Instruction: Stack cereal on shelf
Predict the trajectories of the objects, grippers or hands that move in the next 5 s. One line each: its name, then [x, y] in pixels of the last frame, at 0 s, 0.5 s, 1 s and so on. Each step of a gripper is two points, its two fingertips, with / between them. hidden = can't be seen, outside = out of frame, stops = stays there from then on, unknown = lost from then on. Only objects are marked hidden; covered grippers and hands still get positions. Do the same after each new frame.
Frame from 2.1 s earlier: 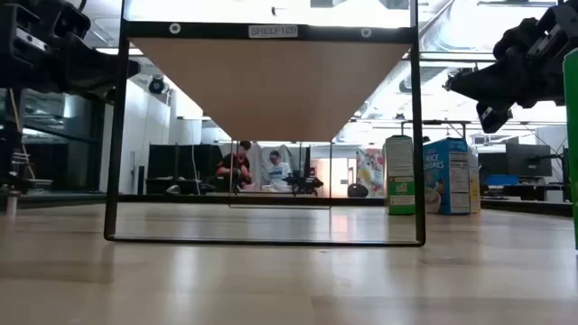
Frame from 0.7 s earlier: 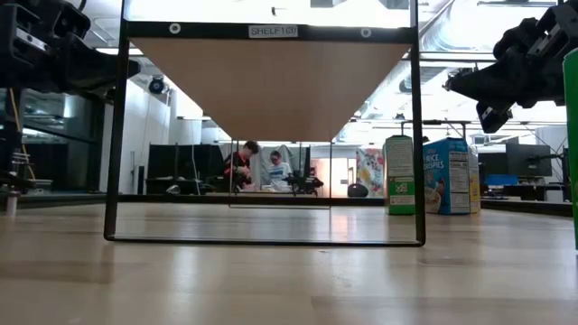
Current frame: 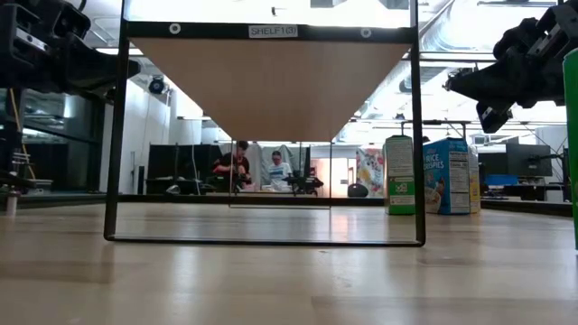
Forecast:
blue Rice Krispies cereal box: [445, 176] [445, 176] [445, 176] [445, 176] [445, 176] [445, 176] [445, 176] [445, 176] [446, 176] [446, 176] [450, 119]
robot's right gripper: [450, 86]/[450, 86] [450, 86]/[450, 86] [450, 86]/[450, 86] [444, 75]/[444, 75] outside [409, 57]/[422, 68] [425, 114]/[456, 114] [426, 144]/[458, 139] [428, 162]/[460, 153] [438, 159]/[453, 154] [439, 95]/[449, 93]

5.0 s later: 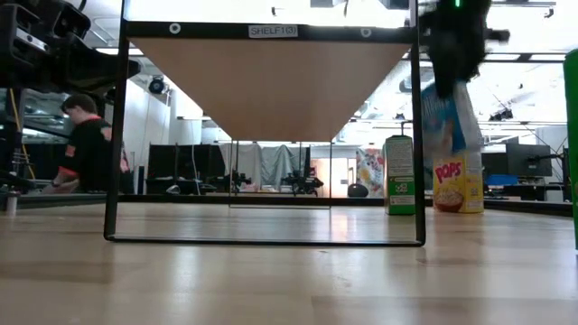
blue Rice Krispies cereal box: [450, 119] [369, 9] hidden hidden hidden hidden hidden hidden hidden hidden hidden
robot's right gripper: [439, 95]/[449, 93] [352, 1]/[361, 9] [325, 69]/[336, 71] [323, 76]/[334, 78] [322, 76]/[334, 79] [310, 73]/[331, 79] [300, 67]/[320, 77] [318, 69]/[334, 75] [370, 98]/[373, 97] [342, 83]/[342, 83] [324, 95]/[324, 95]

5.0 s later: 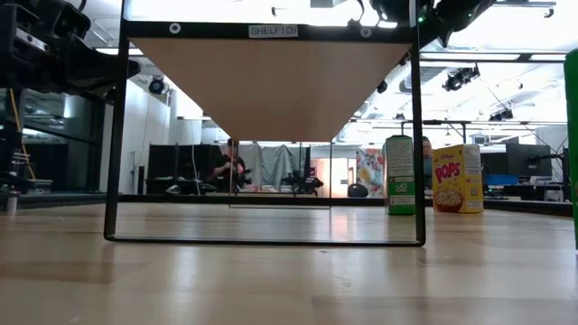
robot's right gripper: [324, 95]/[324, 95] [321, 91]/[321, 91] [322, 92]/[322, 92] [322, 97]/[322, 97] [319, 93]/[319, 93] [371, 60]/[371, 60] [442, 64]/[450, 85] [555, 47]/outside outside outside outside

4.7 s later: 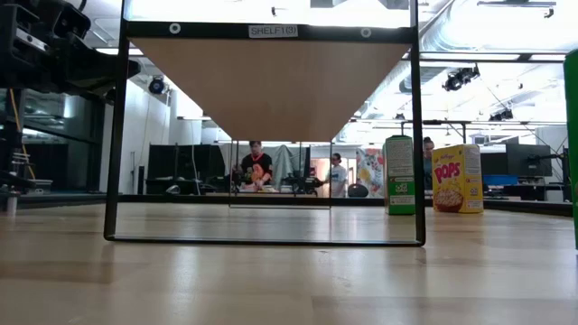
green Apple Jacks cereal box: [573, 149] [573, 149] [573, 149] [573, 149] [573, 149] [573, 149] [573, 149] [540, 180] [471, 241] stops
robot's right gripper: outside outside outside outside outside outside outside outside outside outside [309, 23]/[321, 31]

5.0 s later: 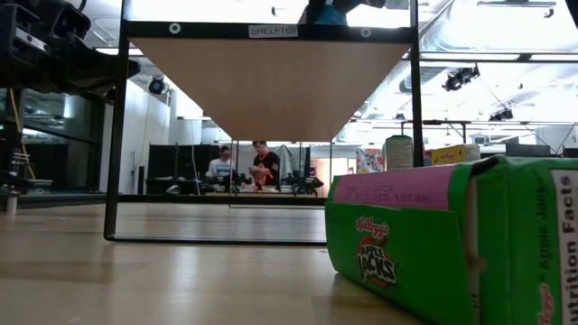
blue cereal box: [325, 29] [314, 43] hidden hidden hidden hidden hidden hidden hidden hidden hidden
robot's right gripper: [309, 23]/[321, 31] [299, 34]/[310, 41] [289, 44]/[300, 50] [283, 53]/[298, 60] [274, 48]/[296, 57] [289, 26]/[306, 35] [340, 94]/[341, 94] [294, 69]/[294, 69] [279, 82]/[279, 82] [271, 90]/[271, 90] [263, 84]/[263, 84]

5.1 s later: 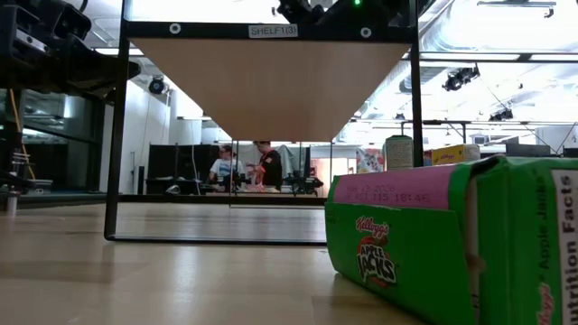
robot's right gripper: [263, 82]/[263, 82] [258, 76]/[258, 76] [260, 59]/[260, 59] [327, 86]/[327, 86] [274, 63]/[274, 63] [270, 72]/[270, 72] [267, 71]/[267, 71] [263, 66]/[263, 66] [351, 42]/[351, 42] [364, 67]/[383, 78] [377, 101]/[412, 107]

